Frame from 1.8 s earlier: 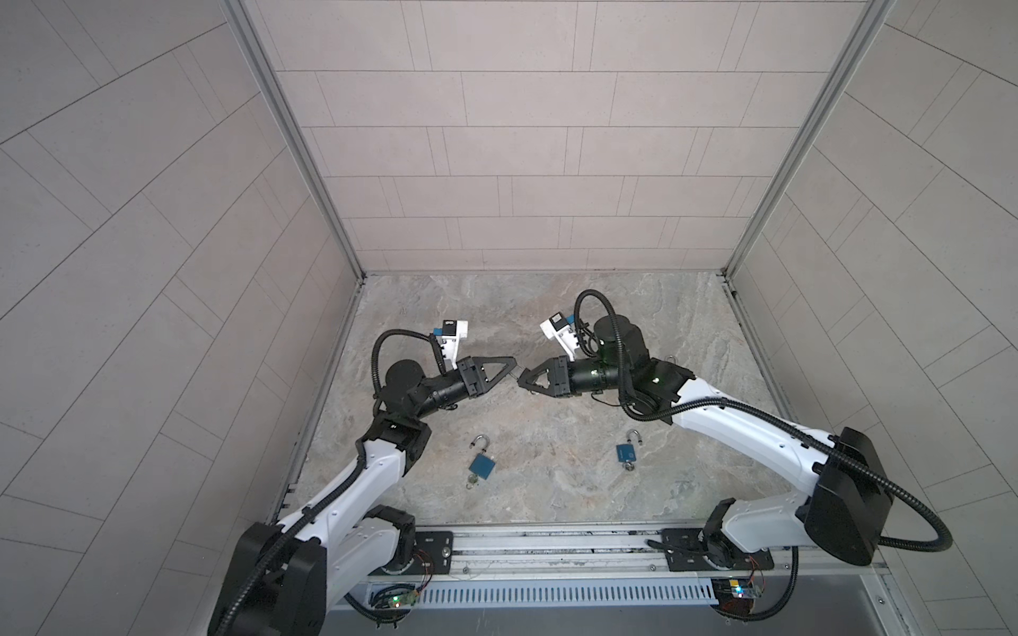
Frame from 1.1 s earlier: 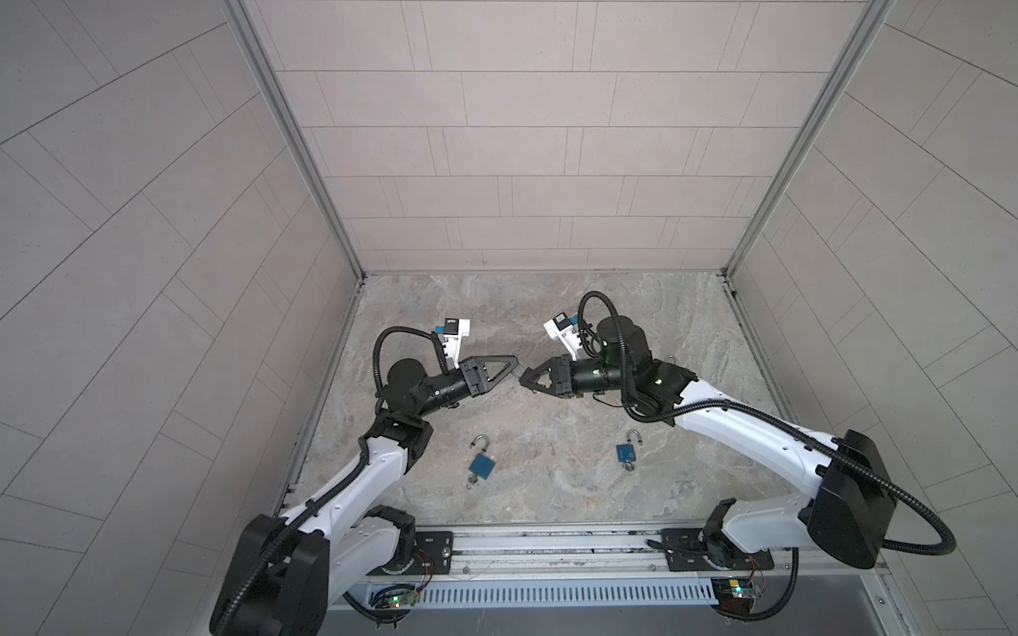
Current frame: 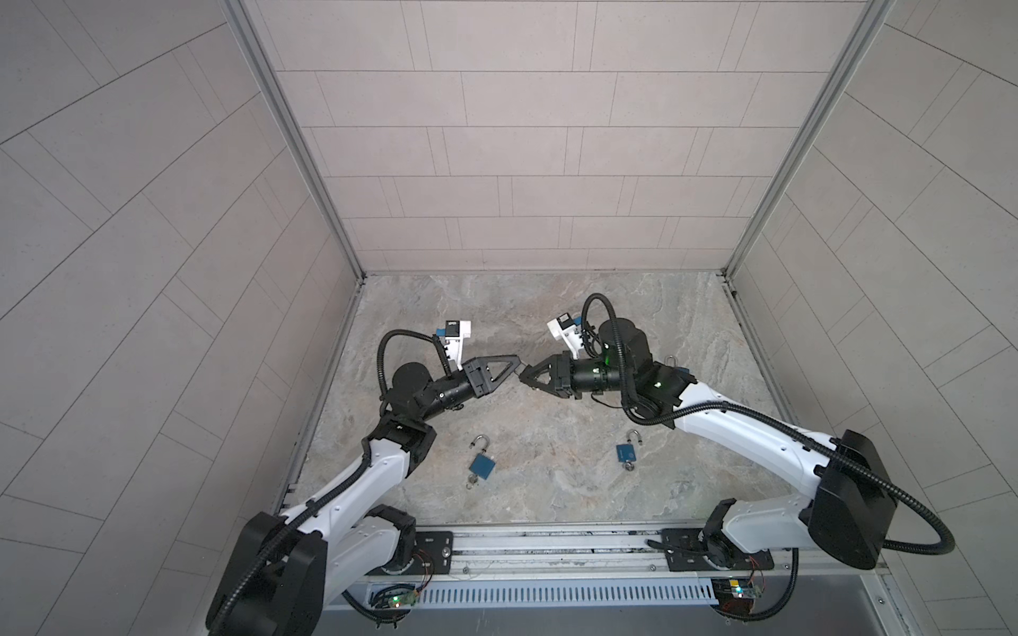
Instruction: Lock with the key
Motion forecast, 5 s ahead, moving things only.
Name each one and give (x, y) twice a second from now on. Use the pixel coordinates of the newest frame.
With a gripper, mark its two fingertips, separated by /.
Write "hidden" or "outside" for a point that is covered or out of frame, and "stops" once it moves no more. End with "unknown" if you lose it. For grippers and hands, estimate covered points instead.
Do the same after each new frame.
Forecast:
small black padlock: (527, 374) (529, 372) (531, 370) (531, 370) (531, 372) (534, 370) (538, 365) (538, 355) (544, 361) (538, 380) (531, 383)
small silver key with ring: hidden hidden hidden hidden hidden hidden hidden (549, 363) (555, 371) (549, 390) (542, 393)
left gripper: (519, 358)/(520, 363) (521, 356)/(522, 361) (523, 354)/(524, 359) (527, 356)/(528, 361) (527, 360)/(528, 364) (529, 359)/(530, 364) (531, 354)/(532, 359) (531, 345)/(531, 350) (539, 352)/(538, 357) (533, 370)/(531, 375) (527, 374)/(525, 378)
right gripper: (525, 369)/(520, 380) (527, 367)/(522, 378) (529, 365)/(524, 376) (528, 366)/(523, 377) (528, 367)/(523, 378) (531, 367)/(527, 377) (541, 367)/(537, 374) (557, 366)/(555, 371) (573, 360)/(573, 368) (573, 378)/(582, 404) (563, 412)/(574, 432)

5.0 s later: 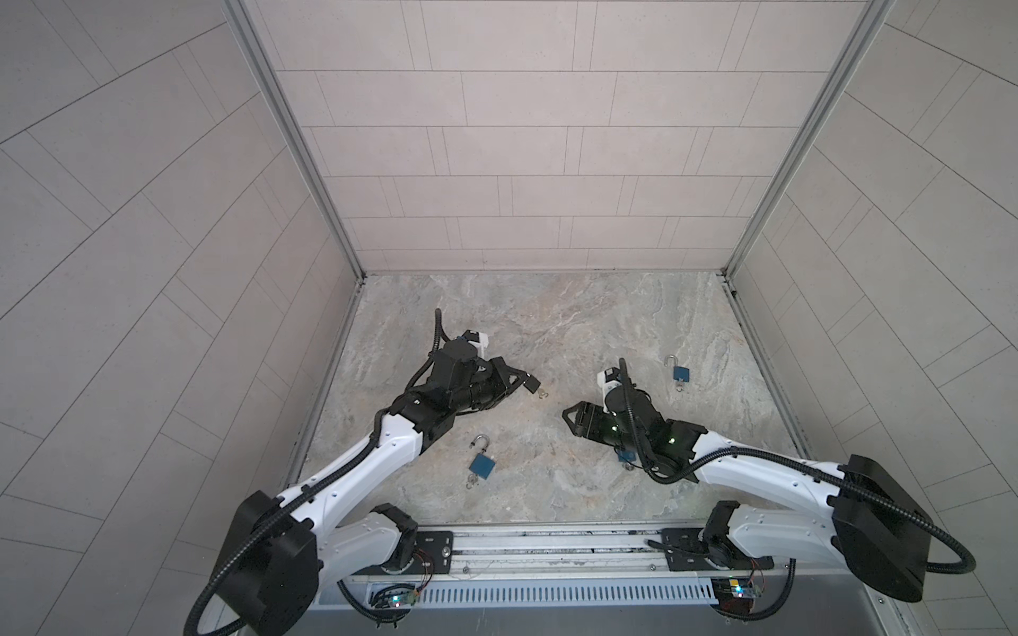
small black padlock: (531, 383) (530, 383) (530, 386) (530, 385) (529, 382) (526, 380) (522, 374) (517, 369) (524, 359) (548, 348) (578, 344)
small silver key with ring: (542, 393) (542, 393) (541, 394) (541, 393) (540, 391) (539, 390) (538, 389) (537, 387) (585, 364) (650, 365) (659, 374)
left gripper: (527, 374)/(525, 378) (527, 374)/(525, 378) (525, 377)/(523, 381) (525, 374)/(523, 379) (524, 373)/(523, 378) (521, 370)/(520, 375) (515, 366)/(515, 370) (510, 361)/(511, 366) (518, 350)/(517, 355) (545, 338)/(543, 342) (576, 333)/(573, 338)
right gripper: (563, 412)/(574, 432) (555, 393)/(560, 404) (540, 388)/(539, 396) (538, 385)/(538, 393) (538, 385)/(538, 392) (539, 386)/(539, 393) (540, 386)/(540, 392) (541, 386)/(541, 391) (588, 363)/(587, 368) (653, 363)/(652, 368) (661, 372)/(661, 377)

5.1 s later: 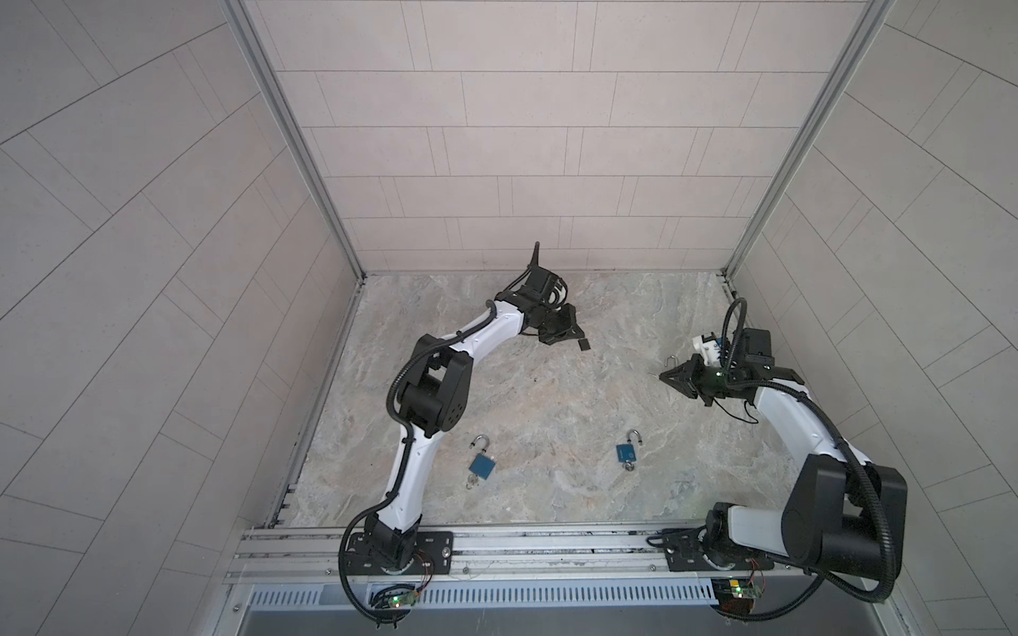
small black padlock: (584, 343) (624, 349) (633, 350) (630, 353) (624, 353) stops
small silver key with ring: (659, 375) (672, 374) (673, 369) (673, 367) (674, 366) (675, 368) (676, 375) (678, 362) (668, 328) (646, 331) (639, 341)
left gripper: (582, 332)/(579, 337) (623, 338)/(619, 342) (631, 341)/(628, 346) (629, 343)/(625, 348) (623, 343)/(620, 348) (620, 340)/(613, 346) (616, 332)/(602, 340) (588, 298)/(575, 308) (540, 313)/(544, 333) (489, 374)/(496, 397) (475, 390)/(486, 416)
right gripper: (660, 374)/(660, 378) (673, 374)/(673, 378) (674, 367)/(674, 372) (675, 365)/(675, 370) (676, 364)/(676, 369) (676, 367)/(676, 372) (677, 374)/(677, 379) (679, 360)/(680, 365) (669, 326)/(671, 331) (648, 329)/(648, 334) (641, 338)/(641, 342)

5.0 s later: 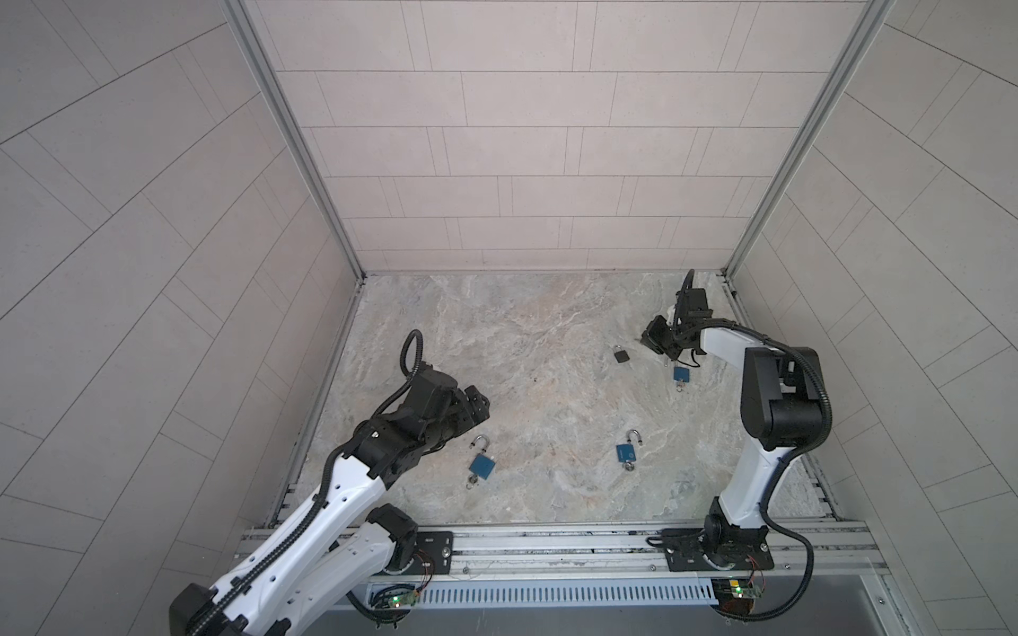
blue padlock: (681, 374) (681, 374) (681, 374) (681, 374) (681, 374) (681, 374) (681, 374) (681, 374) (679, 373) (667, 369) (591, 380)
left gripper: (476, 390)/(487, 415) (460, 399)/(476, 425) (456, 399)/(474, 426) (451, 400)/(467, 428) (442, 403)/(458, 432) (439, 403)/(455, 433) (441, 400)/(456, 429) (441, 397)/(457, 426) (443, 394)/(459, 424) (448, 391)/(463, 423) (458, 395)/(473, 424)
right gripper: (641, 337)/(641, 342) (638, 345)/(639, 350) (635, 351)/(638, 356) (634, 347)/(665, 369) (649, 363)/(690, 379) (657, 368)/(699, 380) (663, 368)/(696, 377) (672, 372)/(692, 380) (673, 374)/(687, 380) (662, 374)/(675, 380) (590, 386)/(602, 396)

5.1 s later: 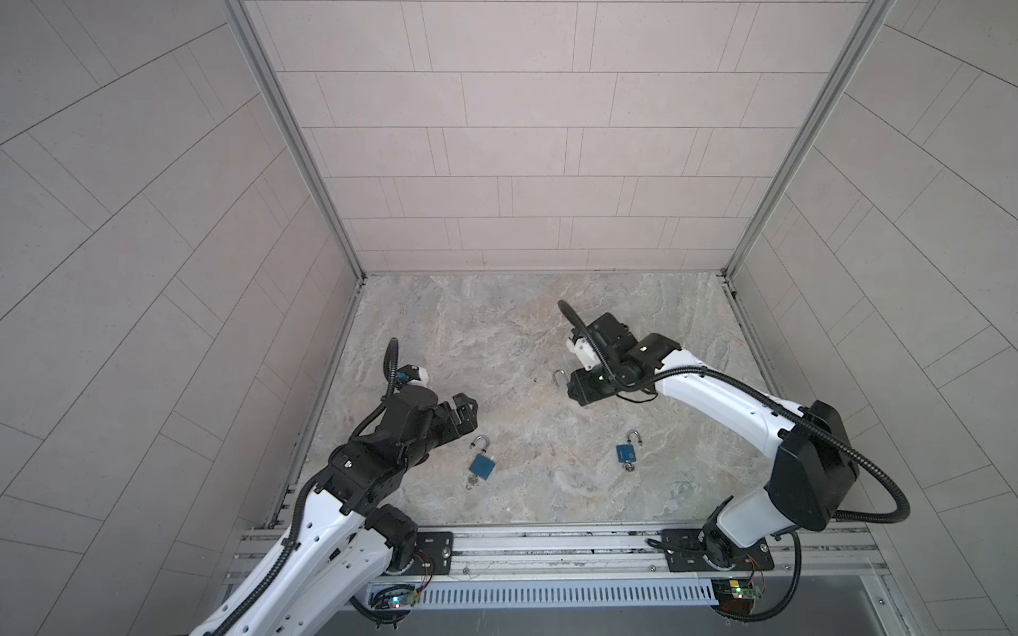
blue padlock: (569, 383) (525, 432) (512, 440) (510, 441) (509, 442) (509, 442) (508, 442) (507, 442) (503, 442) (500, 441) (500, 432)
left gripper: (461, 396)/(476, 425) (491, 422)/(487, 444) (499, 426)/(491, 442) (499, 426)/(493, 437) (499, 426)/(496, 433) (500, 425)/(499, 429) (500, 425)/(499, 429) (499, 425)/(497, 429) (496, 424)/(494, 429) (493, 422)/(491, 427) (490, 415)/(489, 421)
right gripper: (569, 390)/(581, 401) (524, 438)/(533, 448) (510, 445)/(520, 455) (507, 445)/(517, 455) (506, 445)/(515, 455) (506, 445)/(515, 455) (505, 445)/(515, 455) (504, 445)/(513, 455) (502, 450)/(515, 464) (504, 463)/(523, 489) (508, 463)/(530, 467)

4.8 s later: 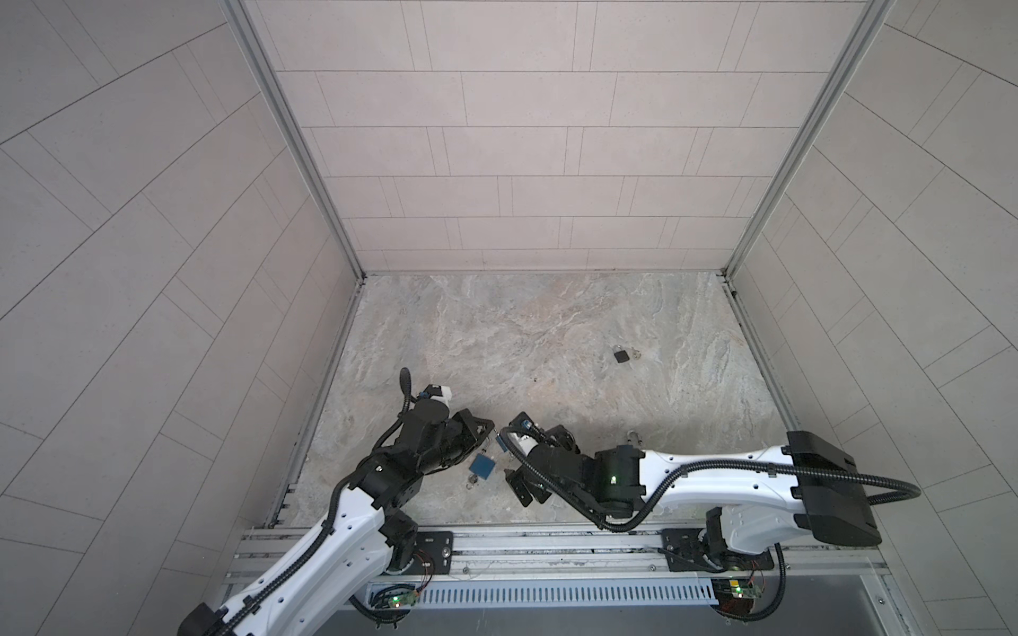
blue padlock: (501, 439) (499, 426) (500, 426) (501, 425) (502, 424) (502, 423) (503, 422) (504, 422) (505, 418) (505, 413) (506, 410)
left gripper: (493, 421)/(491, 426) (487, 409)/(487, 415) (487, 410)/(487, 416) (487, 410)/(487, 415) (489, 408)/(489, 414) (490, 407)/(490, 414) (491, 407)/(490, 413) (493, 406)/(491, 412) (494, 402)/(492, 408) (494, 395)/(494, 401) (495, 391)/(495, 397)
right gripper: (509, 474)/(527, 504) (507, 449)/(532, 429) (504, 438)/(525, 426) (504, 434)/(516, 426) (504, 432)/(513, 426) (503, 431)/(512, 425) (503, 430)/(512, 424) (504, 428)/(512, 423) (506, 425)/(512, 420) stops

